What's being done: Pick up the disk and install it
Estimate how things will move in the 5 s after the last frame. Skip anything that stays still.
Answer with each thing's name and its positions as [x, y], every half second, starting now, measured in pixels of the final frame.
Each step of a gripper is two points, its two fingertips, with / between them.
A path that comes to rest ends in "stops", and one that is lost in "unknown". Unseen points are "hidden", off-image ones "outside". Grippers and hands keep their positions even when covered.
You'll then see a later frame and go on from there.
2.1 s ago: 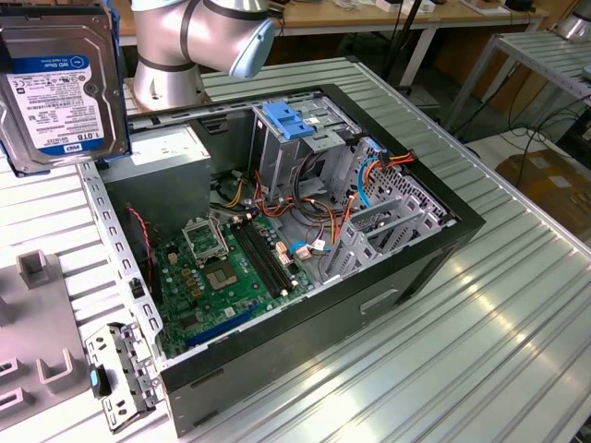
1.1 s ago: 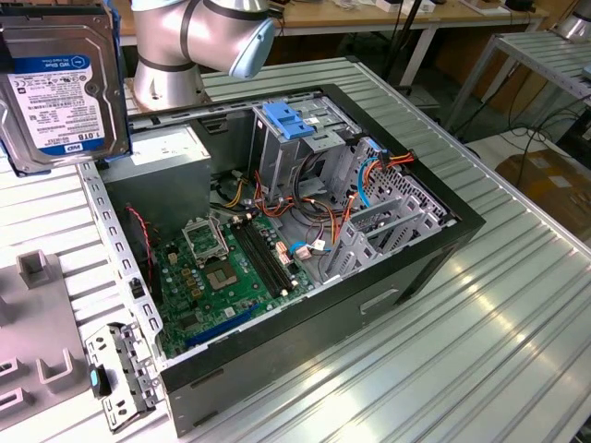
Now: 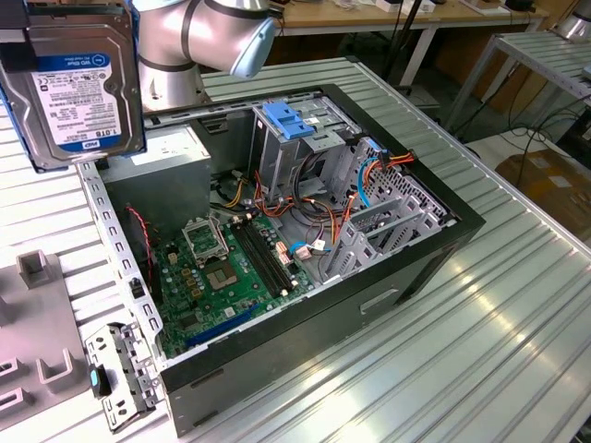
hard disk in blue caddy: [75, 87] [87, 85] [101, 84] [117, 83] [145, 82] [172, 82] [200, 81] [210, 80] [216, 79] [221, 79] [223, 81]
gripper: [22, 56]/[28, 74] [36, 54]/[43, 72] [53, 53]/[60, 70] [73, 52]/[80, 69] [90, 58]/[98, 75] [132, 56]/[142, 73] [169, 54]/[180, 70] [187, 53]/[198, 68] stops

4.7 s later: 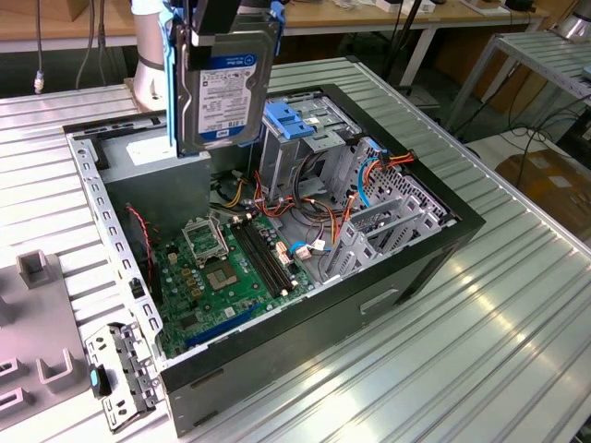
hard disk in blue caddy: [222, 79] [223, 82] [225, 84] [227, 89] [229, 91] [232, 95] [234, 99] [237, 103] [240, 106] [246, 108] [253, 111]
gripper: [189, 54]/[200, 70] [190, 56]/[202, 72] [192, 58]/[203, 74] [195, 62]/[207, 78] [197, 65]/[209, 81] [200, 68]/[212, 84] [203, 71]/[215, 88] [206, 75]/[218, 92] [209, 79]/[221, 96] [212, 81]/[225, 99] [224, 81]/[237, 99]

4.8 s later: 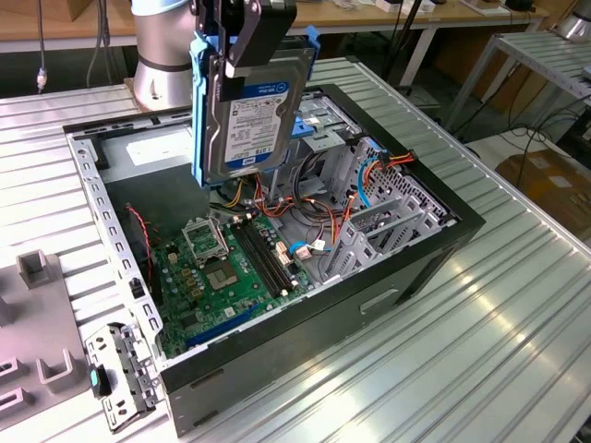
hard disk in blue caddy: [250, 110] [257, 112] [263, 114] [267, 116] [269, 118] [270, 119] [274, 120] [288, 122] [302, 124] [316, 126] [333, 132]
gripper: [220, 81]/[233, 99] [230, 81]/[243, 98] [235, 86]/[249, 104] [240, 91]/[254, 109] [241, 93]/[255, 111] [241, 93]/[255, 111] [241, 93]/[255, 111] [246, 98]/[260, 117] [263, 102]/[278, 121] [294, 97]/[310, 114] [312, 99]/[328, 116]

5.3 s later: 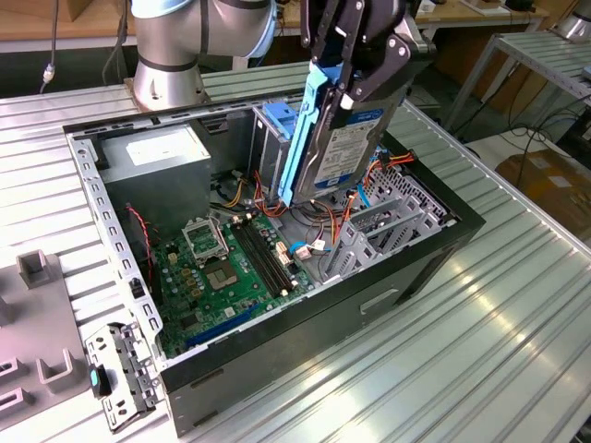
hard disk in blue caddy: [343, 135] [352, 139] [362, 140] [370, 138] [380, 145] [389, 151] [394, 156] [398, 160] [403, 164] [406, 168] [404, 171]
gripper: [320, 107]/[337, 125] [331, 115]/[348, 133] [347, 111]/[364, 129] [352, 110]/[369, 128] [363, 114]/[380, 131] [378, 123]/[395, 140] [391, 125]/[408, 141] [395, 130]/[412, 147] [397, 136]/[414, 153] [399, 141]/[415, 157] [398, 144]/[414, 160]

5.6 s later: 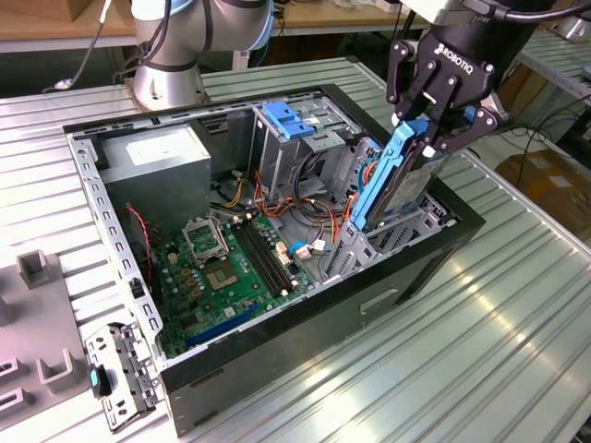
hard disk in blue caddy: [403, 175] [399, 182] [395, 188] [392, 195] [388, 201] [385, 205] [385, 205] [376, 224] [370, 235] stops
gripper: [396, 148]/[412, 164] [394, 153]/[410, 169] [389, 163]/[404, 179] [385, 171]/[399, 187] [380, 180]/[394, 195] [377, 185]/[391, 200] [377, 185]/[391, 201] [374, 181]/[394, 205] [376, 193]/[386, 205] [381, 199]/[381, 200] [380, 199]/[381, 200]

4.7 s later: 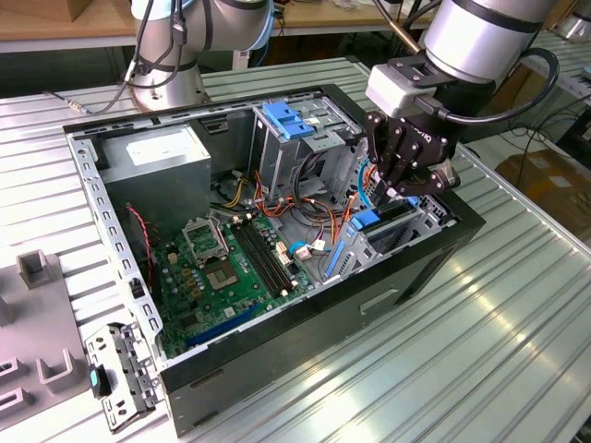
gripper: [380, 199]/[381, 200] [380, 199]/[381, 200] [380, 199]/[381, 200] [381, 199]/[381, 200] [382, 199]/[383, 199] [384, 197]/[385, 198] [386, 196]/[387, 197] [390, 194]/[391, 195] [397, 188]/[398, 189] [403, 185]/[404, 185] [406, 183]/[407, 183]

